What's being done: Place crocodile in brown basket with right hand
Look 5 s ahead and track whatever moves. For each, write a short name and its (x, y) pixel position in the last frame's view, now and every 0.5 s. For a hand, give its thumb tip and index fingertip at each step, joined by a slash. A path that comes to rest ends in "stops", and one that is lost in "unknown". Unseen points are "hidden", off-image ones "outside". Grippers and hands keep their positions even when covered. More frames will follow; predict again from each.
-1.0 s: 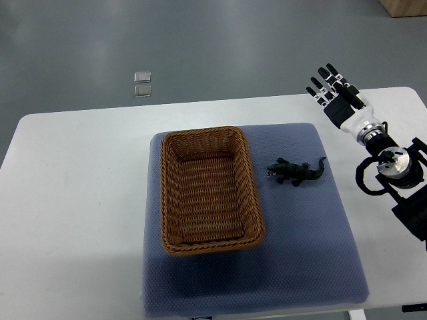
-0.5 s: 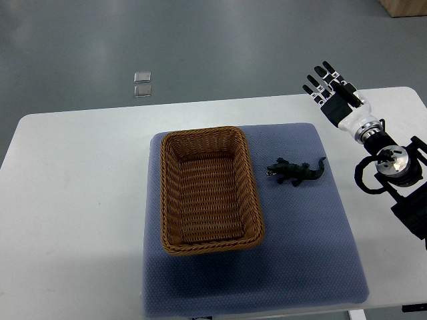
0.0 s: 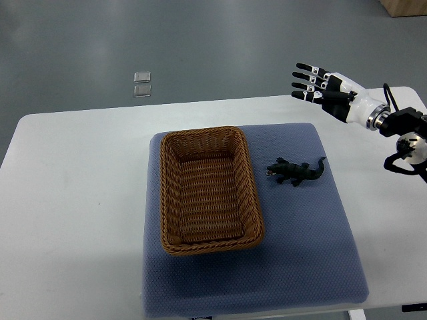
dark green toy crocodile: (296, 171) (296, 171) (296, 171) (296, 171) (296, 171) (296, 169) (297, 166) (297, 158) (291, 129) (265, 118) (216, 147)
right five-fingered robot hand: (316, 99)/(298, 65) (312, 128)/(286, 93) (309, 153)/(278, 117) (310, 164)/(283, 131) (311, 174)/(287, 145) (313, 177)/(292, 153) (314, 175)/(297, 157) (315, 168)/(301, 154) (312, 140)/(297, 125) (288, 129)/(271, 114) (241, 156)/(223, 140)

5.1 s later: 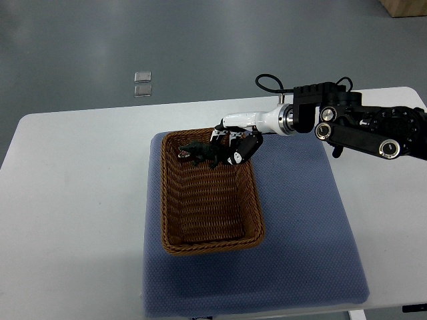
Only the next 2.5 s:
dark green toy crocodile: (206, 153) (201, 167) (204, 175) (206, 183) (208, 187) (208, 187)
right five-fingered robot hand: (231, 162)/(213, 146) (224, 176)/(206, 160) (223, 166)/(204, 139) (222, 156)/(201, 119) (257, 113)/(239, 74) (330, 41)/(319, 9)

